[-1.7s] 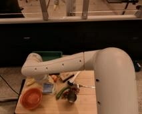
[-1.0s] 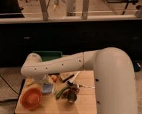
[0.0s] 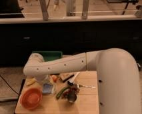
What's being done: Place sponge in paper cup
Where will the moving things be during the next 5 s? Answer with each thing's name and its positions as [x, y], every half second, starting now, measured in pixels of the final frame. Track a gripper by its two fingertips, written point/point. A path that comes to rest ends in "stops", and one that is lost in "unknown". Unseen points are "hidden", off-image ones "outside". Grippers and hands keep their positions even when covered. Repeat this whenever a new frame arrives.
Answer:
robot's right gripper: [54, 86]/[40, 88] [57, 85]/[41, 87] stops

